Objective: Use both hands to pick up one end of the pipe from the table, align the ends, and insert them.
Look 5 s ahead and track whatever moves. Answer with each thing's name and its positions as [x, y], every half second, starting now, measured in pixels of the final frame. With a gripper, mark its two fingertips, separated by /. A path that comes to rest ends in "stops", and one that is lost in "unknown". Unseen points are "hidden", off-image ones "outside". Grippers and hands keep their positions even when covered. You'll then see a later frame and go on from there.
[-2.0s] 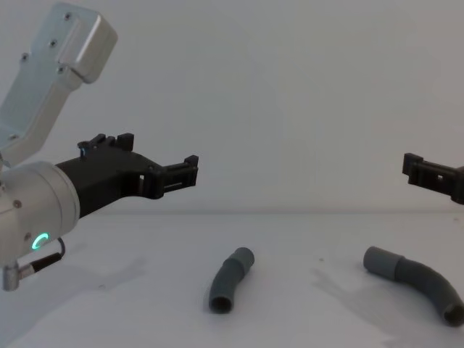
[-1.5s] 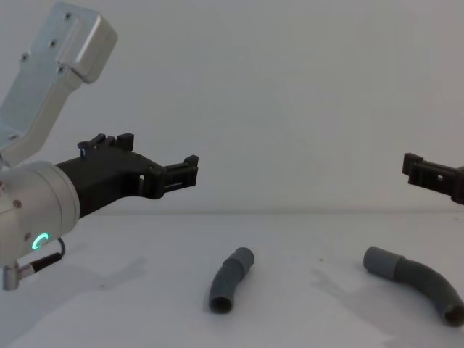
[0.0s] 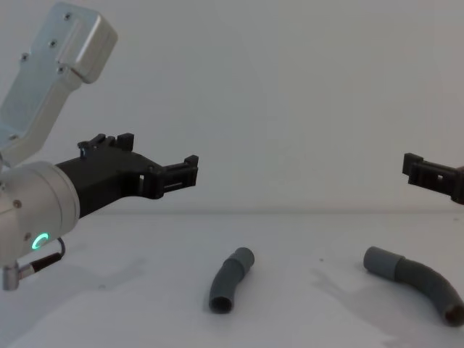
left gripper: [193, 169]/[127, 143] [195, 173]/[129, 147] [199, 182]/[135, 157] [217, 201]/[157, 182] [236, 217]/[179, 202] [249, 232]/[195, 219] [256, 247]/[204, 233] [266, 260]/[215, 245] [273, 271]/[224, 255] [276, 277]/[229, 261] [276, 280]/[229, 263]

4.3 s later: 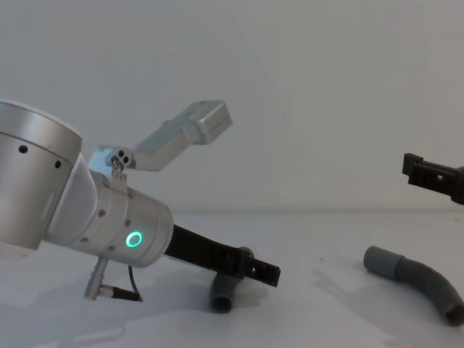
gray hose with white connector: [231, 276] [231, 276] [231, 276] [231, 276] [234, 277] [238, 278] [241, 278] [240, 280] [236, 281] stops
left gripper: [276, 276]/[228, 260] [277, 279]/[230, 262] [275, 281]/[228, 264] [275, 281]/[228, 264] [270, 278]/[231, 265] [267, 278]/[234, 267] [265, 277]/[236, 268] [262, 277]/[240, 270] [259, 276]/[244, 271] stops

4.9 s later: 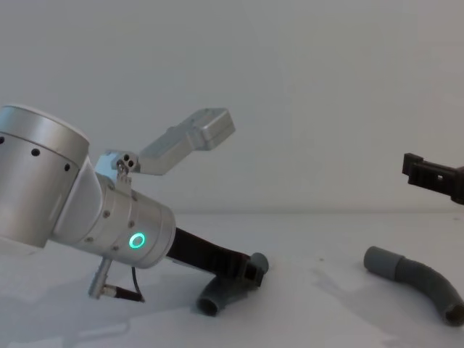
right gripper: [410, 165]/[463, 147] [410, 165]/[463, 147] [407, 167]/[463, 150] [407, 189]/[463, 173] [407, 216]/[463, 201] [407, 241]/[463, 226] [408, 261]/[463, 245] [408, 278]/[463, 262] [405, 281]/[460, 267] [401, 283]/[455, 268] [408, 283]/[449, 270]

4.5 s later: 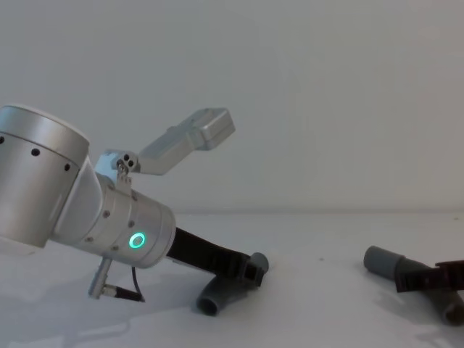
gray hose with white connector: [234, 281] [234, 281] [234, 281] [234, 281] [234, 281] [239, 254] [243, 244] [246, 233] [245, 230] [243, 228] [253, 231]
gray hose with socket end: [418, 280] [419, 280] [419, 280] [420, 278] [421, 277] [417, 241] [415, 231] [413, 222] [424, 236] [435, 250] [435, 260]
left gripper: [257, 276]/[244, 271] [257, 276]/[244, 271] [257, 276]/[244, 271] [257, 276]/[244, 271] [257, 276]/[244, 271] [261, 252]/[248, 246] [266, 246]/[253, 236] [270, 240]/[257, 226] [266, 240]/[255, 223] [263, 239]/[253, 219] [273, 243]/[264, 221]
right gripper: [401, 283]/[455, 268] [408, 283]/[449, 270] [414, 283]/[443, 272] [421, 283]/[437, 273] [422, 281]/[437, 273] [416, 245]/[432, 238] [418, 237]/[434, 228] [420, 230]/[435, 218] [438, 247]/[448, 233] [455, 264]/[461, 247] [457, 275]/[463, 257]

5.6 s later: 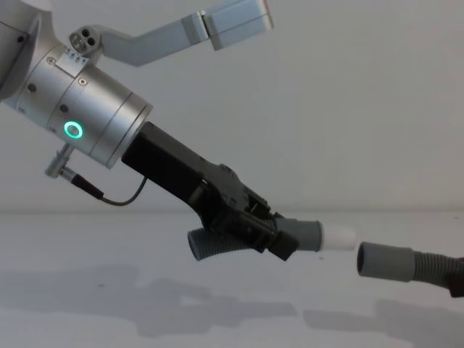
gray hose with white connector: [270, 237] [273, 241] [276, 244] [276, 247] [275, 248] [277, 249] [279, 250] [280, 251] [280, 253] [277, 255] [273, 256]
left gripper: [289, 249]/[281, 225] [292, 252]/[284, 229] [294, 255]/[287, 233] [294, 257]/[286, 235] [292, 258]/[285, 236] [295, 260]/[287, 237] [296, 261]/[288, 238] [297, 261]/[290, 239] [296, 264]/[289, 241] [292, 266]/[286, 243] [289, 267]/[283, 244]

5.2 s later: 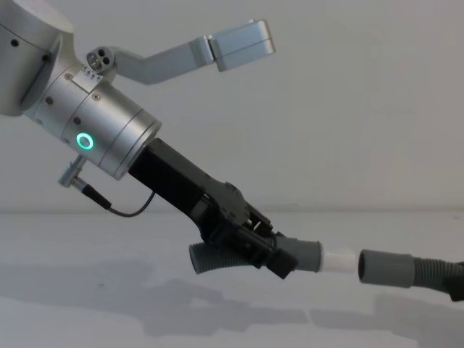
gray hose with white connector: [273, 256] [273, 256] [274, 253] [274, 254] [274, 254] [274, 255] [277, 253] [277, 257] [276, 262] [267, 264] [265, 263]
left gripper: [288, 267]/[283, 244] [288, 267]/[283, 244] [289, 264]/[284, 241] [289, 264]/[284, 242] [289, 265]/[284, 242] [289, 265]/[283, 243] [292, 263]/[286, 241] [294, 268]/[287, 245] [293, 273]/[287, 249] [284, 275]/[279, 252] [282, 274]/[276, 251]
right gripper: [455, 291]/[463, 270] [457, 290]/[463, 270] [461, 299]/[463, 279] [461, 295]/[463, 275] [461, 291]/[463, 271] [460, 287]/[463, 267] [460, 286]/[463, 266] [458, 285]/[463, 264] [456, 284]/[463, 263] [454, 285]/[463, 264] [452, 286]/[461, 266]

